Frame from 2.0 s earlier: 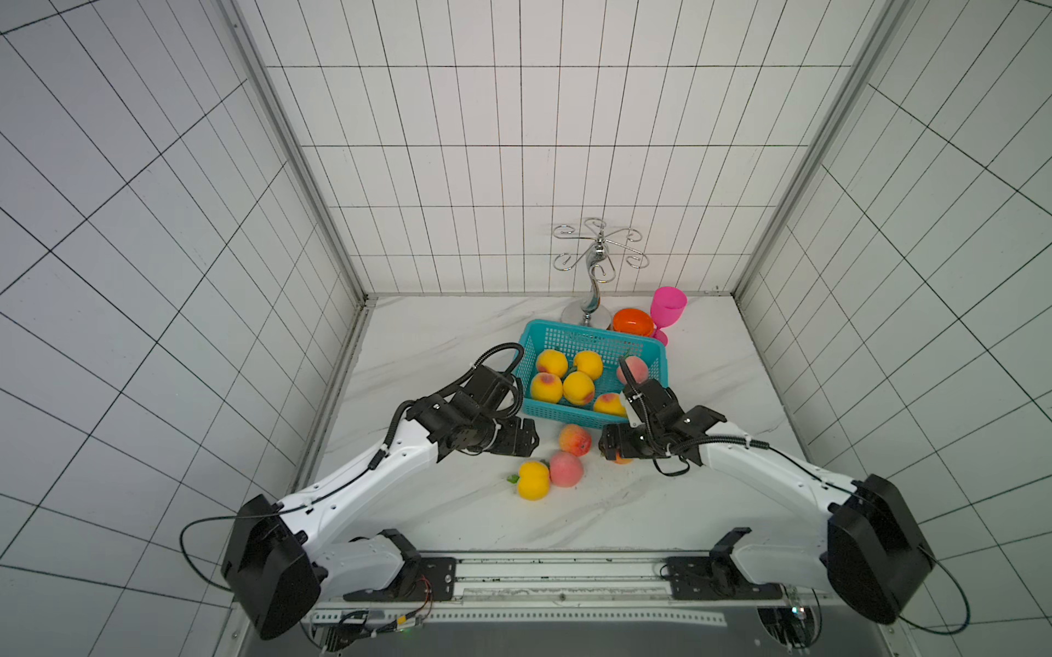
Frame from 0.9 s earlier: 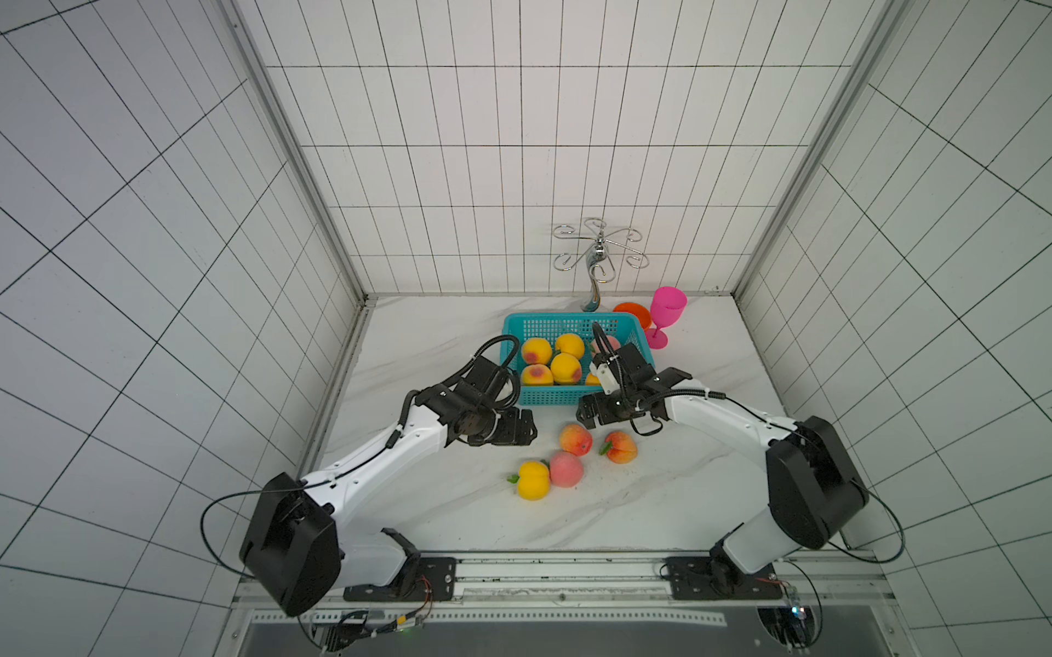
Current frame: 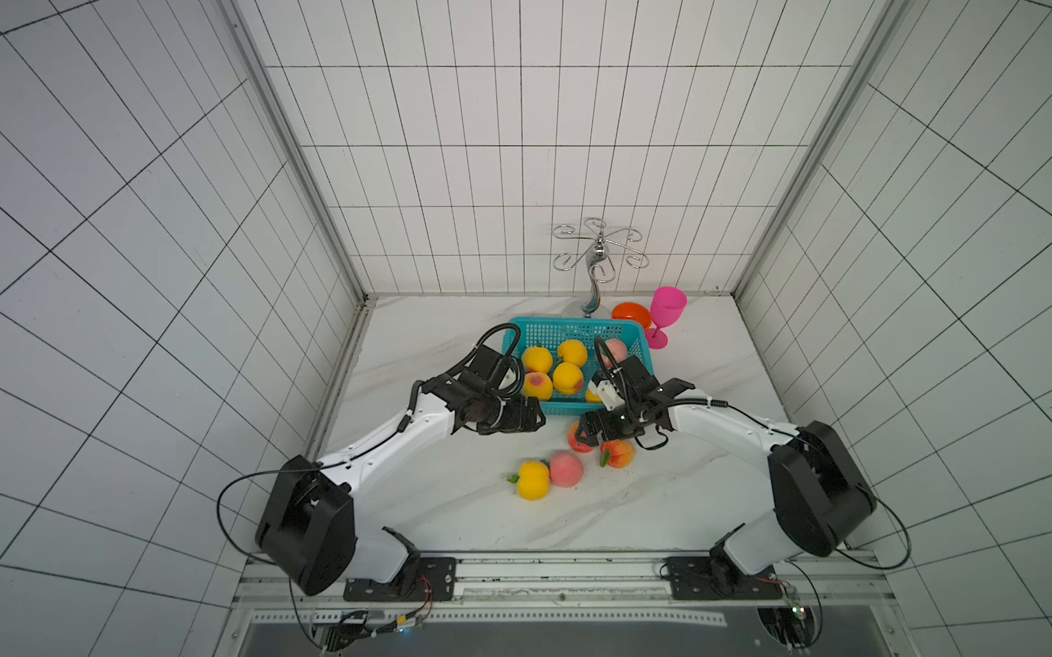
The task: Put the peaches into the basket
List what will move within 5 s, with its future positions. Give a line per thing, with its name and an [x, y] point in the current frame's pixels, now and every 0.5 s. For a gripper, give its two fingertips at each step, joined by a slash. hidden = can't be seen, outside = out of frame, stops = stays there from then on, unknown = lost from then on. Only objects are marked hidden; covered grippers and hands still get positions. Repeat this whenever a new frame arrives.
teal plastic basket: [580, 365] [577, 363] [578, 359] [580, 354] [582, 352] [582, 350] stops
orange-red peach: [582, 437] [579, 435] [570, 429] [561, 422] [558, 420] [556, 419] [553, 419] [552, 422] [538, 426] stops
left gripper: [539, 401]/[536, 430] [557, 386]/[556, 412] [561, 380]/[558, 406] [565, 374]/[560, 400] [561, 368]/[559, 393] [557, 363]/[557, 386] [556, 363]/[556, 386] [556, 362]/[557, 385] stops
right gripper: [580, 419]/[585, 445] [579, 422]/[585, 450] [570, 416]/[575, 442] [562, 410]/[566, 434] [561, 410]/[564, 433] [560, 410]/[563, 433] [556, 408]/[559, 431] [556, 405]/[559, 427] stops

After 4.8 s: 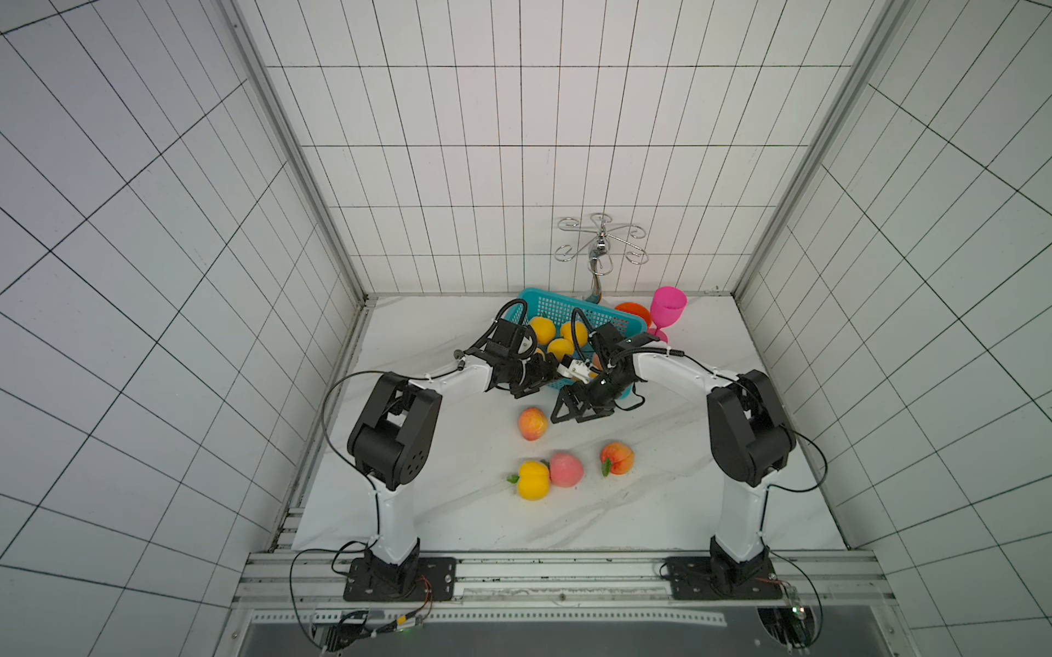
left gripper: [561, 358]/[561, 379] [565, 359]/[565, 379] [569, 360]/[570, 378] [571, 358]/[573, 376] [572, 358]/[574, 376] [560, 355]/[562, 373] [550, 352]/[551, 370] [551, 351]/[551, 371] [542, 348]/[541, 370] [546, 348]/[544, 370] [531, 346]/[528, 367]
right gripper: [557, 401]/[561, 422] [567, 398]/[570, 423] [577, 396]/[580, 424] [578, 381]/[583, 407] [584, 393]/[590, 419] [579, 405]/[587, 431] [568, 408]/[580, 435] [559, 407]/[570, 434] [552, 420]/[565, 445] [561, 416]/[574, 442] [561, 418]/[573, 443]

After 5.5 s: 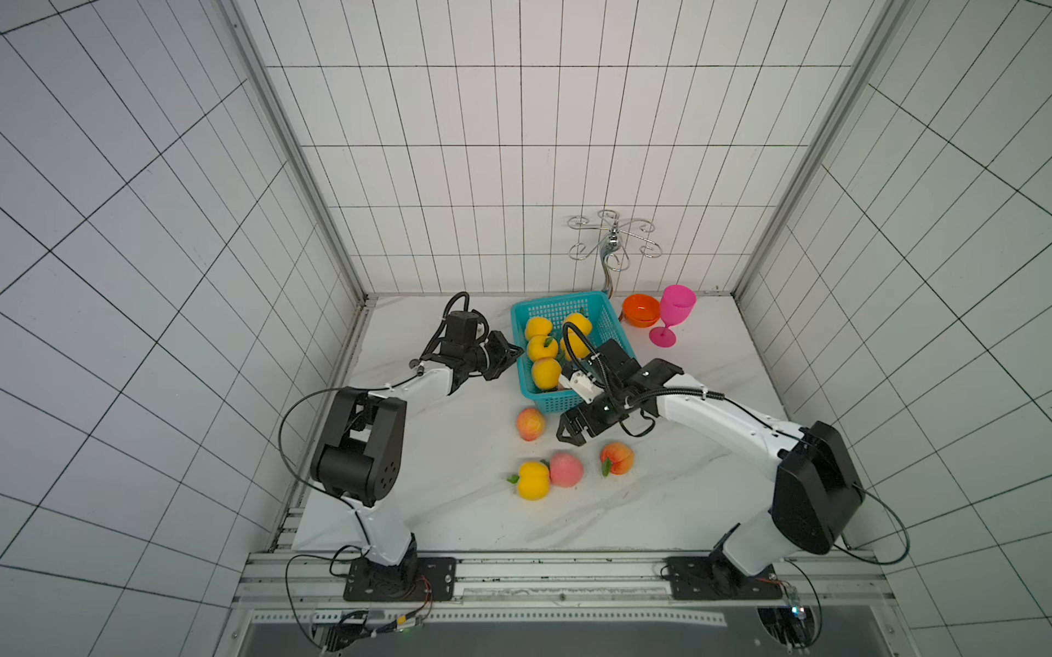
teal plastic basket: [572, 350] [534, 337] stops
orange peach with leaf: [616, 458] [616, 458] [616, 458] [616, 458] [616, 458] [616, 458] [616, 459] [616, 459] [616, 460] [622, 463] [616, 433]
left gripper: [516, 343]/[513, 365] [488, 342]/[483, 363] [489, 345]/[484, 366] [496, 348]/[490, 370] [498, 371]/[491, 396] [507, 397]/[502, 424] [513, 412]/[508, 440] stops
right gripper: [561, 420]/[572, 445] [591, 393]/[600, 419] [603, 382]/[610, 410] [612, 391]/[617, 423] [607, 414]/[610, 448] [600, 425]/[605, 458] [597, 433]/[601, 464] [597, 436]/[601, 467] [597, 440]/[600, 469] [602, 443]/[607, 472] [597, 415]/[603, 447]

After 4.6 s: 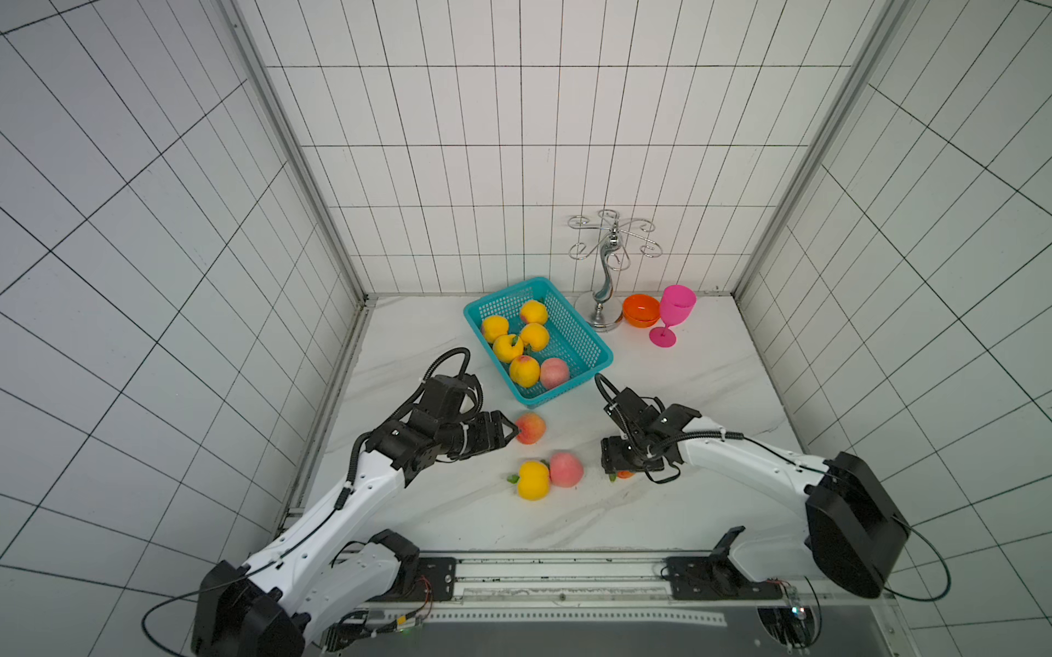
orange peach with leaf: [623, 463] [615, 425] [588, 382] [567, 356] [561, 351] stops
left gripper: [508, 416]/[505, 447] [511, 406]/[508, 437] [517, 378]/[514, 408] [515, 357]/[515, 386] [512, 349]/[511, 377] [507, 344]/[505, 371] [503, 343]/[501, 371] [503, 345]/[501, 373] [511, 359]/[509, 386] [533, 388]/[530, 414] [541, 405]/[539, 427]
right gripper: [603, 443]/[608, 473] [595, 407]/[602, 440] [569, 366]/[576, 394] [550, 342]/[556, 366] [544, 337]/[551, 359] [541, 333]/[547, 355] [539, 333]/[547, 355] [540, 327]/[548, 352] [551, 330]/[558, 355] [569, 354]/[578, 381] [587, 382]/[597, 411]

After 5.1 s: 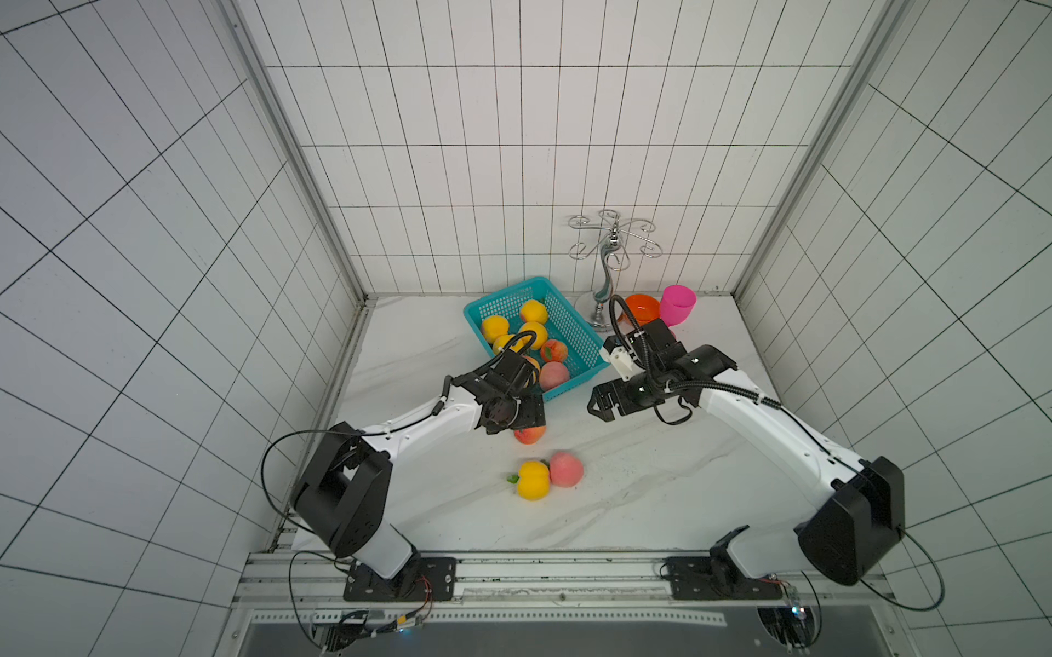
orange-red peach: [529, 427] [529, 427] [529, 427] [531, 429] [528, 434] [533, 426] [544, 401] [543, 378] [530, 375] [532, 387] [533, 388]
left gripper: [541, 406]/[539, 427] [544, 412]/[516, 429] [546, 419]/[516, 432] [546, 423]/[516, 432] [542, 427]/[513, 435] [549, 423]/[519, 428] [559, 398]/[529, 404] [560, 375]/[529, 381] [548, 372]/[517, 376] [552, 386]/[518, 388] [554, 390]/[524, 395]

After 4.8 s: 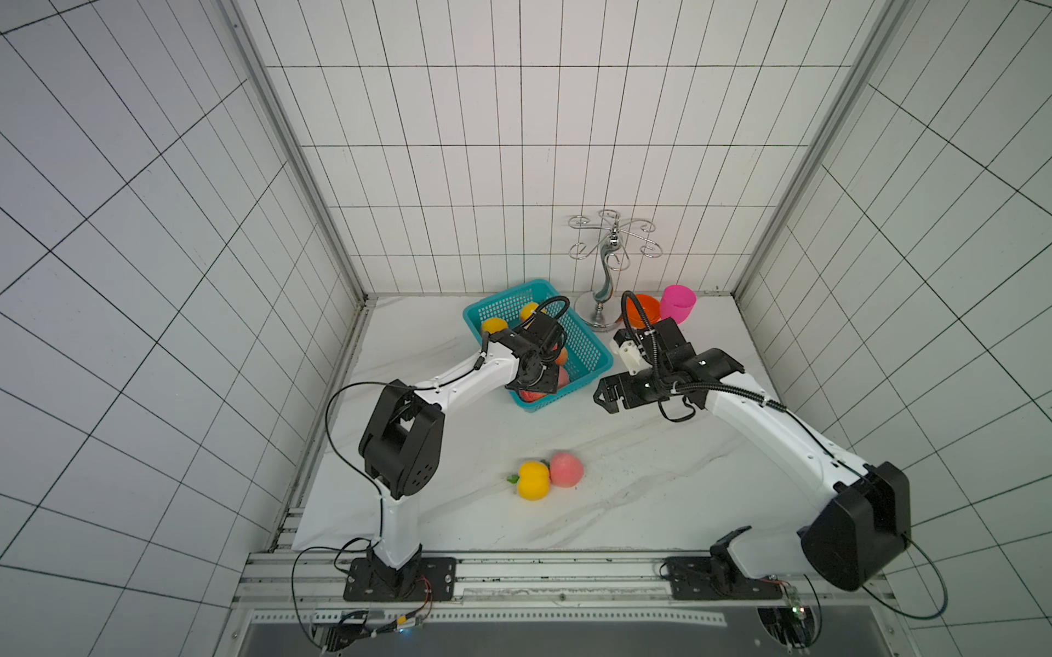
left gripper: [554, 388]/[518, 389] [555, 393]/[530, 403] [555, 399]/[543, 416] [544, 410]/[540, 436] [520, 432]/[517, 467] [517, 466]/[507, 505] [519, 474]/[507, 514] stops
right gripper: [597, 383]/[608, 412] [603, 392]/[615, 422] [609, 400]/[622, 431] [601, 417]/[614, 448] [574, 441]/[587, 474] [560, 453]/[570, 485] [555, 455]/[564, 487] stops

